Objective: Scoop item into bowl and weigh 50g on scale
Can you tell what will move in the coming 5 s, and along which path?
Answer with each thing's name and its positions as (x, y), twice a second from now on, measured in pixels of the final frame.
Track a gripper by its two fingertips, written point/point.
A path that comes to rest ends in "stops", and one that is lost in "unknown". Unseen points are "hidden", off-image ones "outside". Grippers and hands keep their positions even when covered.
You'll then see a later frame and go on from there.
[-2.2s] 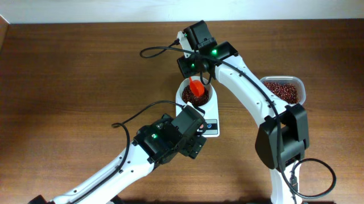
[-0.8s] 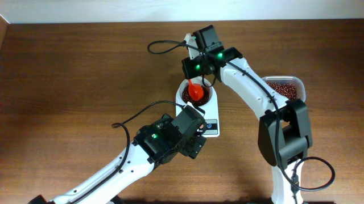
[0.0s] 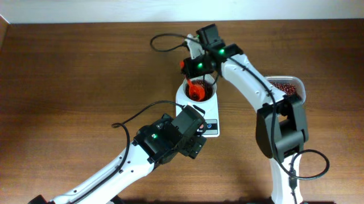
red plastic scoop: (193, 85) (196, 87) (195, 87) (196, 81) (198, 85) (201, 83) (205, 79) (241, 75) (289, 73) (281, 74) (283, 77)
robot's right gripper: (184, 71)/(184, 71) (187, 69)/(187, 69) (187, 66)/(187, 66) (182, 72)/(182, 72) (190, 65)/(190, 65) (186, 63)/(186, 63) (187, 61)/(187, 61) (211, 49)/(211, 49) (274, 56)/(274, 56) (274, 58)/(274, 58) (269, 58)/(291, 53)

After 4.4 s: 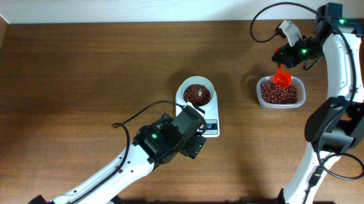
red plastic scoop: (281, 74) (283, 77) (285, 80) (276, 83) (287, 88) (290, 87) (287, 89) (288, 93) (291, 94) (295, 93) (295, 93)
robot's right gripper: (273, 58)/(274, 58) (269, 59)/(290, 52) (268, 63)/(286, 65) (267, 68)/(276, 68) (276, 75)/(304, 76) (280, 66)/(308, 72) (281, 79)/(301, 92) (287, 77)/(300, 86) (291, 78)/(314, 93) (301, 58)/(326, 69) (301, 58)/(326, 69)

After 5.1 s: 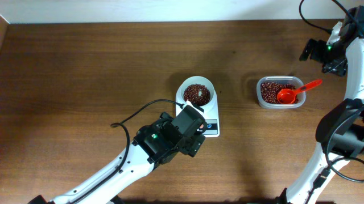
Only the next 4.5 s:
robot's left gripper: (171, 122)/(196, 137) (104, 106)/(139, 105) (102, 127)/(128, 121) (99, 127)/(126, 121) stops
robot's right gripper: (301, 58)/(326, 69) (301, 58)/(326, 69) (301, 58)/(325, 69) (301, 58)/(325, 69) (338, 31)/outside (297, 72)/(329, 80) (263, 130)/(287, 135) (251, 136)/(278, 131) (260, 125)/(291, 120) (259, 125)/(291, 120)

